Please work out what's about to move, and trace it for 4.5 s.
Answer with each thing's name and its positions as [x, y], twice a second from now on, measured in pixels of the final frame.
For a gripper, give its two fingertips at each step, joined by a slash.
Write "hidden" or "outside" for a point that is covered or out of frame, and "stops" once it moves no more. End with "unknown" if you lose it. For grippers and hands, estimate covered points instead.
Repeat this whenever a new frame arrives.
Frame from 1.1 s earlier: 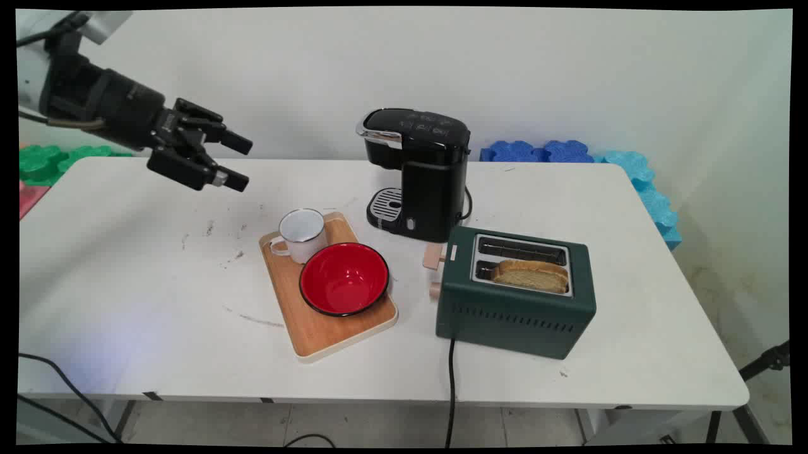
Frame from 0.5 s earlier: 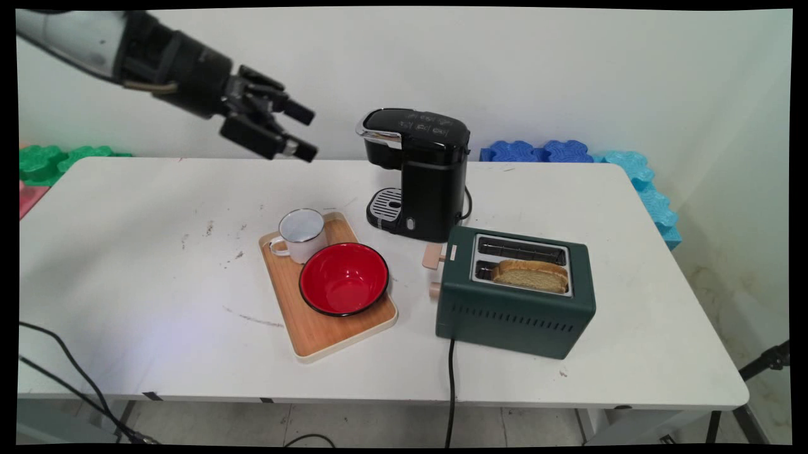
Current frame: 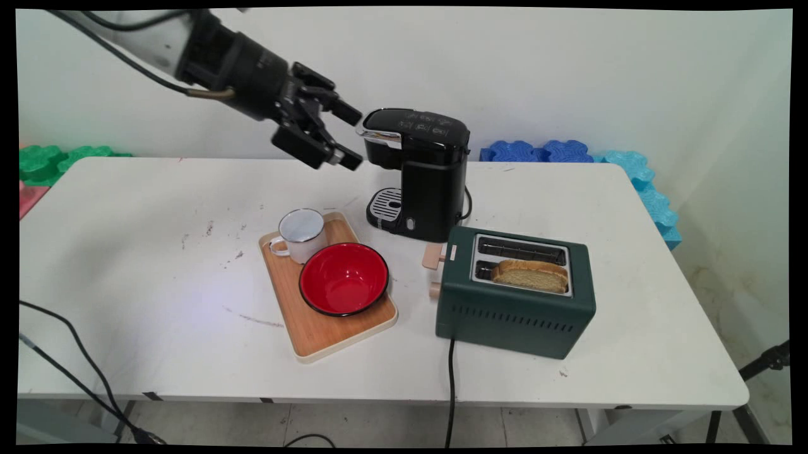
beige toaster lever: [432, 256] [432, 256] [432, 256] [432, 256] [432, 256] [432, 258] [432, 260] [432, 262] [431, 267] [431, 273]
black robot gripper: [359, 120]/[359, 163] [393, 155]/[389, 198] [415, 190]/[413, 212] [425, 214]/[423, 219] [431, 226]/[428, 231] [435, 234]/[432, 240] [439, 243]/[435, 249] [442, 251]/[438, 257] [440, 257]/[436, 263] [438, 262]/[435, 269]

